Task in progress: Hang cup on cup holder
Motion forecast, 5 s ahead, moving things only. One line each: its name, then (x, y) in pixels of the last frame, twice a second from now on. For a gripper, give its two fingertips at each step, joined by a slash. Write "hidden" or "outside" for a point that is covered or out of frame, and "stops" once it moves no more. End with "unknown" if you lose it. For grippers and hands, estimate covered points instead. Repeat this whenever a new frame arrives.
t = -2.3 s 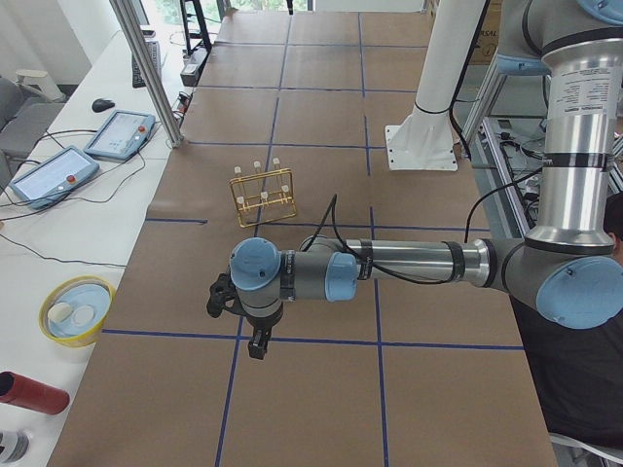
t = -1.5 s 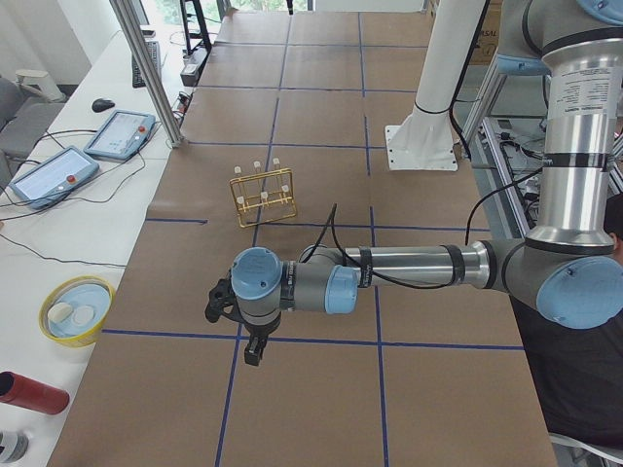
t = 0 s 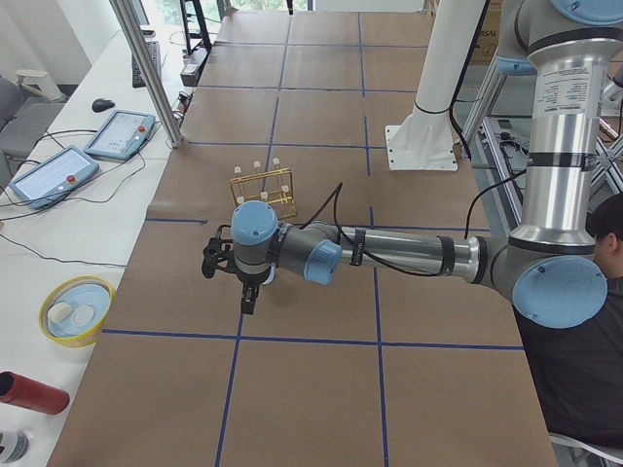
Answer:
robot's left gripper: (250, 308)/(257, 276) (248, 283)/(254, 253) (248, 266)/(253, 237) (244, 260)/(250, 232) (241, 257)/(247, 229) (237, 252)/(243, 225) (240, 246)/(245, 221) (253, 246)/(256, 221) (269, 252)/(269, 227) (274, 261)/(274, 237) (275, 271)/(276, 247)

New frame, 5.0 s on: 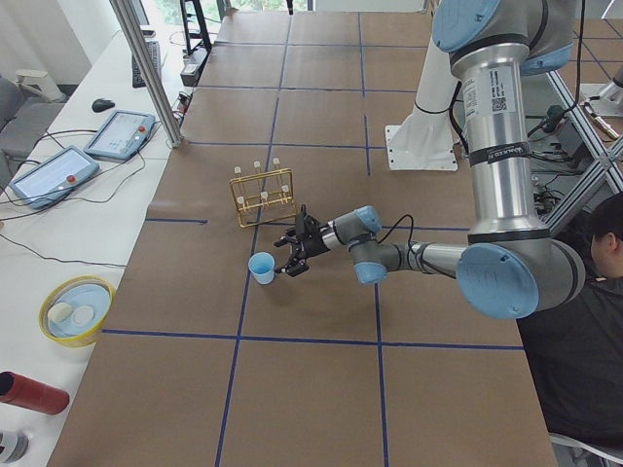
robot's left gripper: (275, 270)/(275, 246) (276, 277)/(276, 253) (275, 278)/(276, 254) (275, 281)/(275, 258) (270, 281)/(270, 257) (262, 281)/(262, 257) (260, 283)/(260, 260) (260, 285)/(260, 261) (258, 286)/(257, 262) stops

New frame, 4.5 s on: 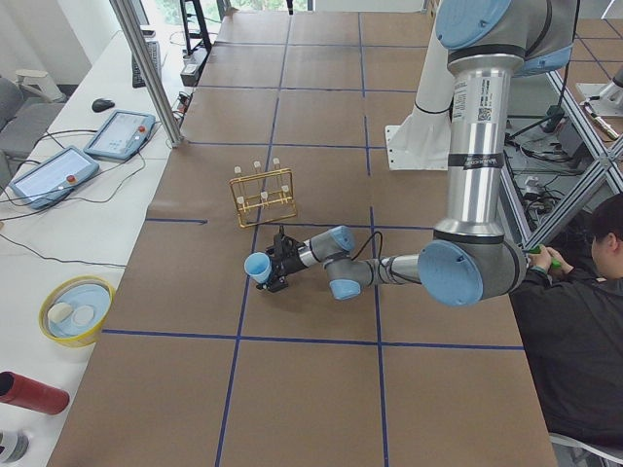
light blue cup: (258, 267) (256, 264) (253, 261) (255, 251) (261, 234) (266, 218) (271, 212) (275, 207) (279, 202) (281, 193) (283, 184)
robot's left gripper: (258, 287)/(257, 264) (256, 285)/(256, 267) (253, 283)/(253, 266) (248, 268)/(249, 251) (251, 246)/(251, 228) (262, 236)/(263, 219) (262, 233)/(265, 222) (263, 216)/(268, 213) (269, 212)/(274, 216) (271, 202)/(276, 212) (270, 180)/(274, 198)

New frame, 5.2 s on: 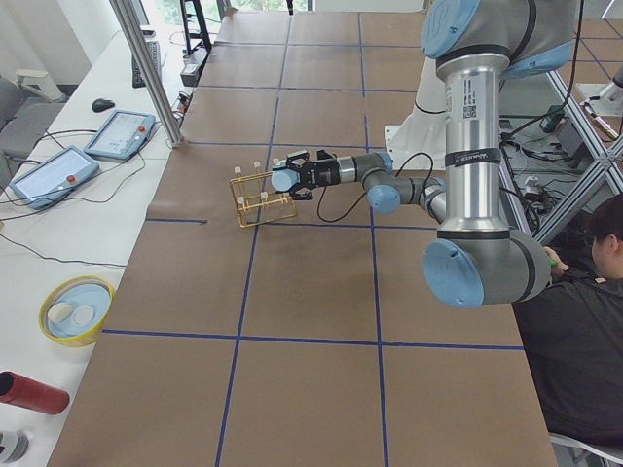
robot's left gripper: (272, 171)/(275, 191) (274, 163)/(276, 185) (276, 159)/(276, 180) (280, 161)/(280, 181) (280, 168)/(280, 188) (280, 167)/(280, 187) (280, 169)/(280, 188) (280, 171)/(279, 190) (280, 173)/(279, 192) stops

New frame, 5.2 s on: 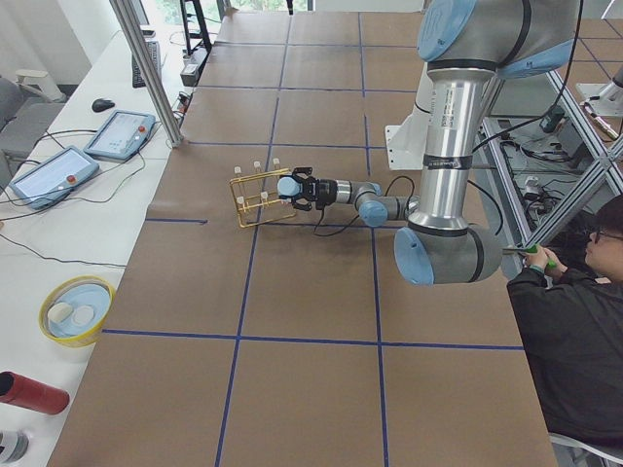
robot's left gripper: (280, 178)/(279, 196) (282, 175)/(281, 199) (283, 174)/(282, 200) (284, 172)/(283, 199) (286, 169)/(284, 199) (289, 171)/(285, 201) (289, 177)/(288, 197) (282, 182)/(289, 191) (273, 201)/(290, 198) (276, 231)/(296, 219) (259, 247)/(278, 230)

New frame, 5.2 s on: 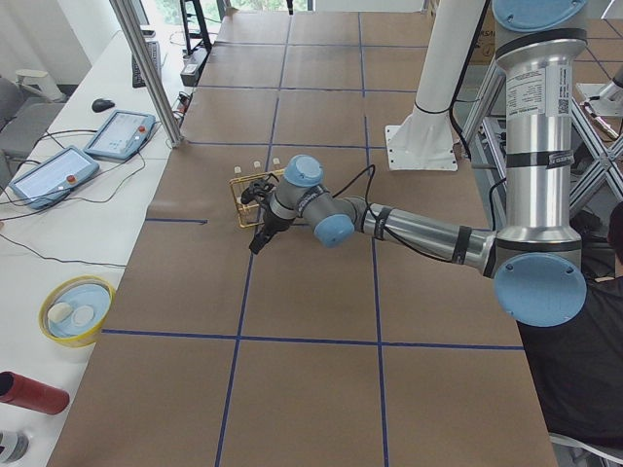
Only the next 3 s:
robot's left gripper: (254, 257)/(272, 238) (258, 292)/(277, 269) (263, 325)/(276, 294) (263, 325)/(274, 292) (265, 327)/(275, 294) (267, 335)/(276, 301) (266, 337)/(275, 304)

